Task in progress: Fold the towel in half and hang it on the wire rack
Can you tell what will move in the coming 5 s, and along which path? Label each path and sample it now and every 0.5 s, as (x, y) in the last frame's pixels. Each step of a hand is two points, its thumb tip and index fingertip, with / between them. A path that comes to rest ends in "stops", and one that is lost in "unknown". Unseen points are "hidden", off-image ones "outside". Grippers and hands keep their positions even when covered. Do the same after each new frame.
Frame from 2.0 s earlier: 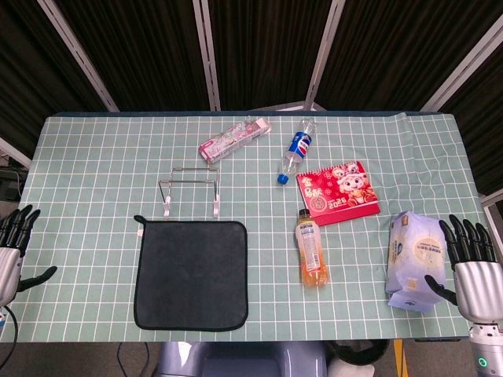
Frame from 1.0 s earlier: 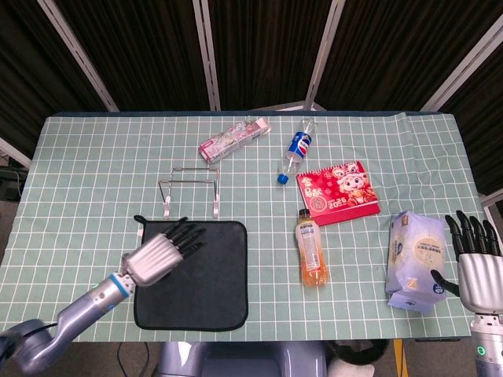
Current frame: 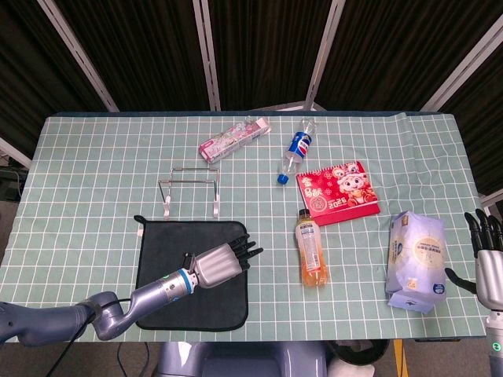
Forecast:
grey and blue towel: (192, 276) (192, 276) (192, 276) (191, 276) (189, 275) (183, 275) (173, 275) (167, 275) (165, 275) (162, 275) (160, 276)
left robot hand: (248, 266)/(263, 250) (252, 266)/(266, 251) (255, 267)/(268, 251) (252, 268)/(267, 250) (246, 267)/(262, 248) (222, 268)/(239, 248) (190, 266)/(208, 246) (169, 266)/(187, 244) (159, 267)/(175, 246) (150, 272)/(166, 251) (128, 292)/(164, 259)
right robot hand: (446, 269)/(466, 213) (447, 269)/(468, 213) (447, 269)/(467, 213) (447, 269)/(467, 213) (445, 271)/(465, 214) (443, 272)/(462, 215) (440, 273)/(458, 217) (438, 273)/(455, 218) stops

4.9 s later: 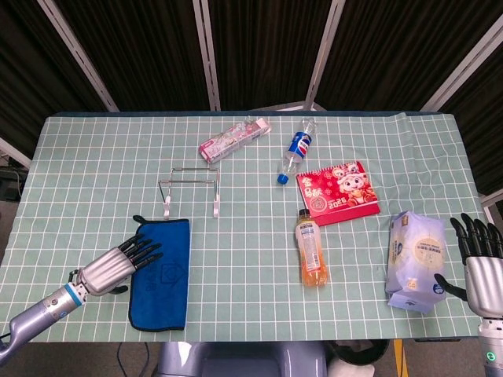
grey and blue towel: (160, 276) (160, 276) (160, 276) (160, 276) (160, 276) (160, 276) (160, 276) (161, 276) (164, 271) (174, 241) (178, 200)
left robot hand: (127, 288)/(163, 254) (133, 306)/(168, 276) (153, 265)/(178, 229) (159, 235)/(171, 209) (179, 229)/(187, 211) (182, 231)/(190, 215) (183, 231)/(189, 220) (182, 232)/(186, 225) (180, 231)/(184, 225) (170, 216)/(174, 205) (167, 184)/(174, 170)
right robot hand: (435, 275)/(452, 218) (436, 276)/(453, 219) (439, 276)/(457, 218) (439, 276)/(457, 218) (442, 273)/(461, 217) (443, 273)/(463, 216) (443, 273)/(463, 216) (443, 273)/(463, 217) (443, 274)/(463, 217) (445, 274)/(466, 217) (448, 272)/(471, 215)

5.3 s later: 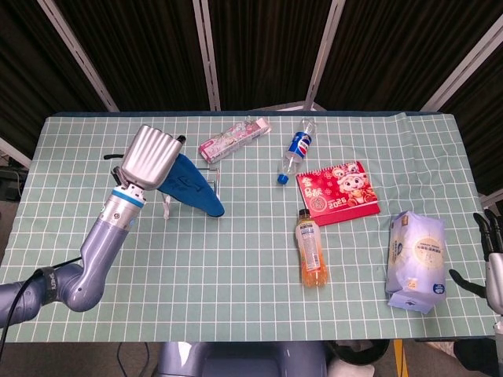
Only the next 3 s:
grey and blue towel: (177, 178) (183, 173) (188, 174) (189, 181) (189, 186) (189, 190) (189, 194)
left robot hand: (172, 162)/(181, 148) (187, 142)/(194, 130) (195, 140)/(201, 130) (191, 152)/(196, 140) (164, 169)/(166, 140) (138, 186)/(136, 140) (116, 200)/(112, 141)
right robot hand: (450, 271)/(475, 214) (451, 270)/(475, 213) (452, 268)/(476, 213) (452, 268)/(475, 213) (447, 269)/(468, 214) (442, 271)/(461, 215) (438, 272)/(455, 215)

